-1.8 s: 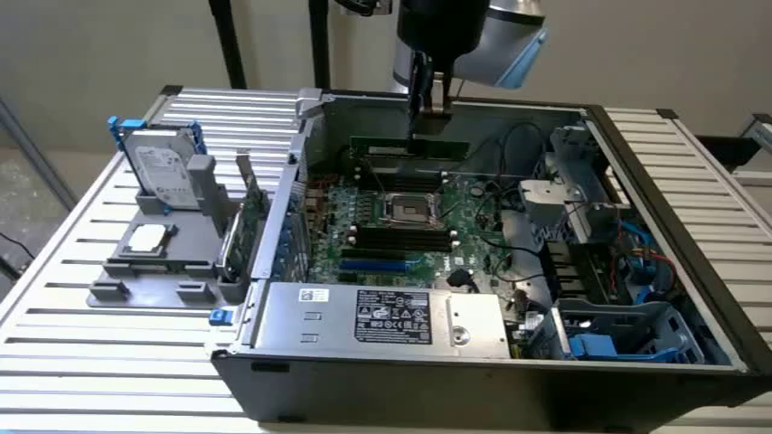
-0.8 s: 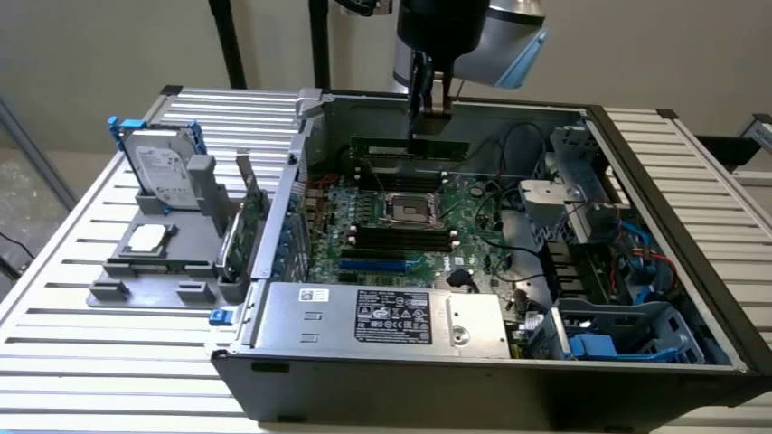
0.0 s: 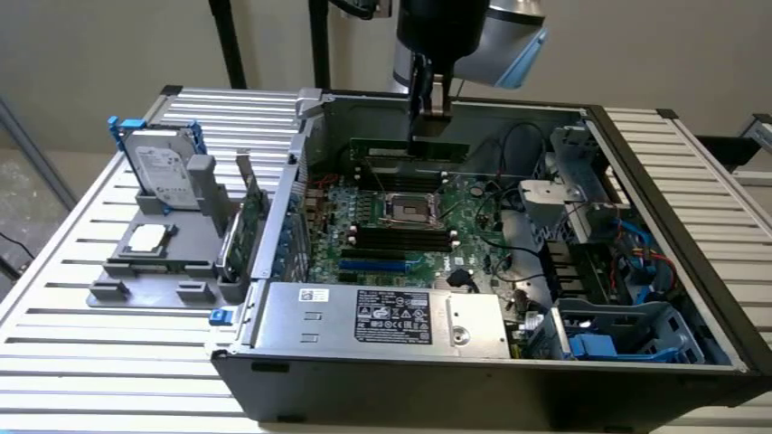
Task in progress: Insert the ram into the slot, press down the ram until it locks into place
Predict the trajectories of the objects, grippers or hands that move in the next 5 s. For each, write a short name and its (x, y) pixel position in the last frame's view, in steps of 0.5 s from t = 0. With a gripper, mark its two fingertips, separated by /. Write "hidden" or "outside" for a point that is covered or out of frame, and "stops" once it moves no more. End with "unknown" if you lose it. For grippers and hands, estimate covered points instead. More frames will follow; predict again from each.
green RAM stick: (409, 152) (408, 157) (408, 162) (407, 167) (407, 172) (411, 177) (415, 184) (417, 191) (416, 200) (415, 206) (413, 212)
gripper: (415, 150)/(416, 152) (415, 155)/(415, 157) (414, 160)/(414, 162) (413, 165)/(413, 167) (412, 170)/(412, 172) (415, 175)/(415, 177) (421, 181)/(421, 183) (421, 188)/(422, 190) (421, 197)/(421, 199) (420, 205)/(421, 207) (419, 210)/(419, 212)

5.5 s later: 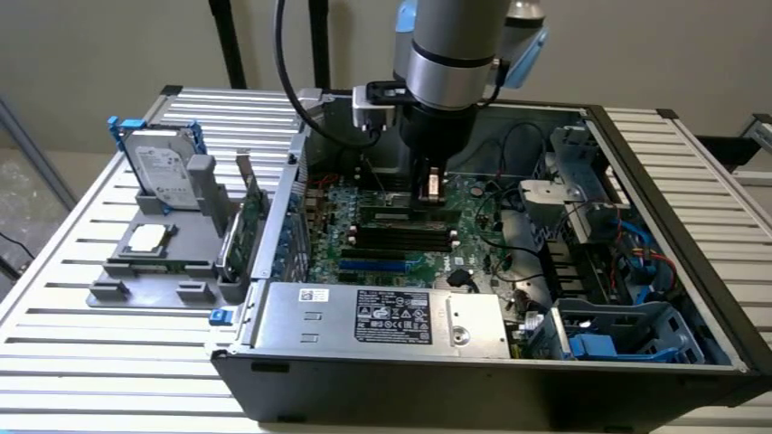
gripper: (415, 215)/(416, 217) (413, 220)/(413, 222) (412, 224)/(412, 226) (412, 226)/(412, 228) stops

